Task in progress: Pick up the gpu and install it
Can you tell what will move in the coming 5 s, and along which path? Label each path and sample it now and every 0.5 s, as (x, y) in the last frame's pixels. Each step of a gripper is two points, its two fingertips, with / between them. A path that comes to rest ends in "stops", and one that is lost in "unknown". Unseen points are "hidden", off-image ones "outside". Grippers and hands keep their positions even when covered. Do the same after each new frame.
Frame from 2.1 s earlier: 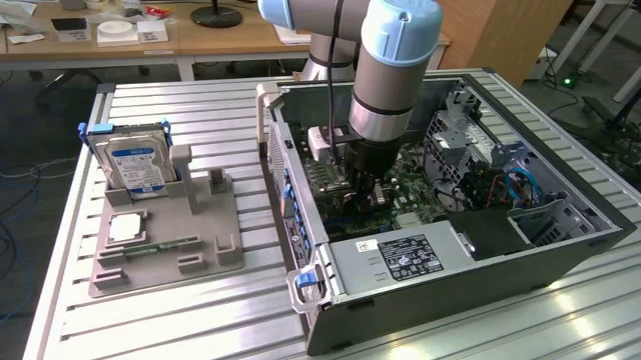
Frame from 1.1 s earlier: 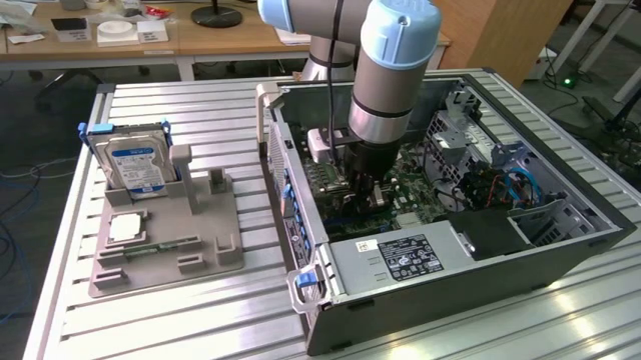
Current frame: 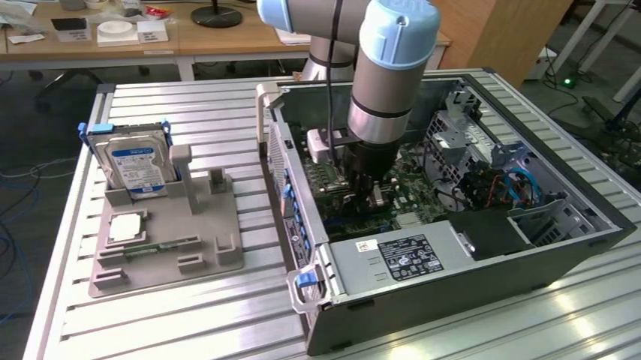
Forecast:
gripper: (354, 207)/(357, 216) (353, 207)/(357, 216) (353, 208)/(356, 216) (352, 208)/(356, 216) (352, 207)/(356, 217) (353, 203)/(358, 215) (355, 197)/(360, 209) (357, 191)/(363, 203) (360, 184)/(365, 197) (361, 181)/(367, 194) (363, 186)/(365, 189)

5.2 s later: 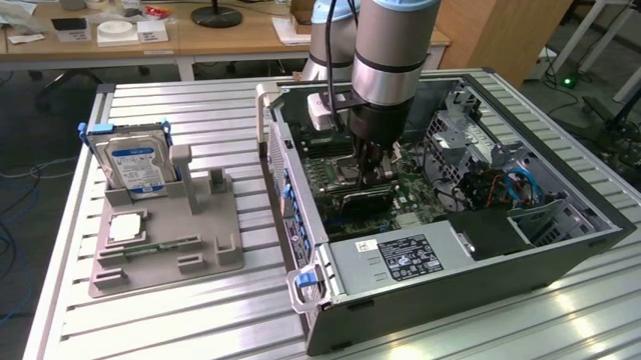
gripper: (364, 187)/(364, 188) (364, 187)/(364, 187) (364, 187)/(364, 187) (364, 187)/(364, 187) (362, 188)/(362, 188) (354, 188)/(354, 189) (351, 189)/(351, 189) (342, 190)/(342, 191) (332, 192)/(332, 192) (322, 193)/(322, 193) (319, 194)/(319, 194)

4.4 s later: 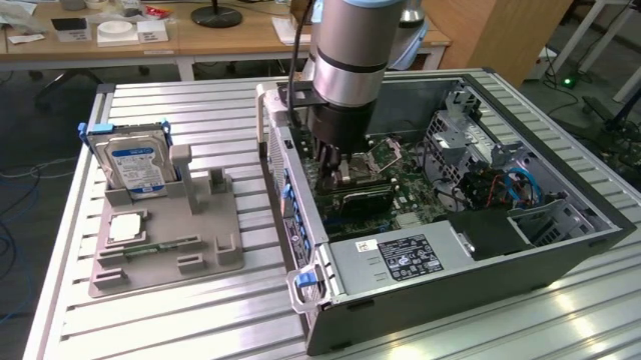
gripper: (324, 193)/(324, 193) (320, 193)/(320, 194) (316, 194)/(316, 194) (313, 195)/(313, 195) (311, 196)/(312, 196) (310, 196)/(310, 196) (313, 196)/(313, 197) (319, 196)/(319, 196) stops

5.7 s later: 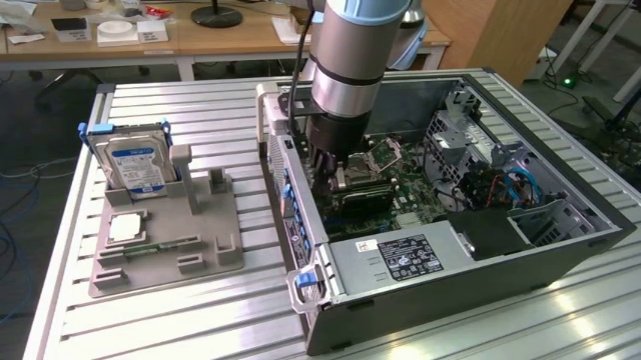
gripper: (319, 198)/(319, 199) (319, 195)/(319, 196) (320, 195)/(320, 195) (320, 195)/(321, 195) (329, 193)/(329, 194) (334, 193)/(334, 193) stops

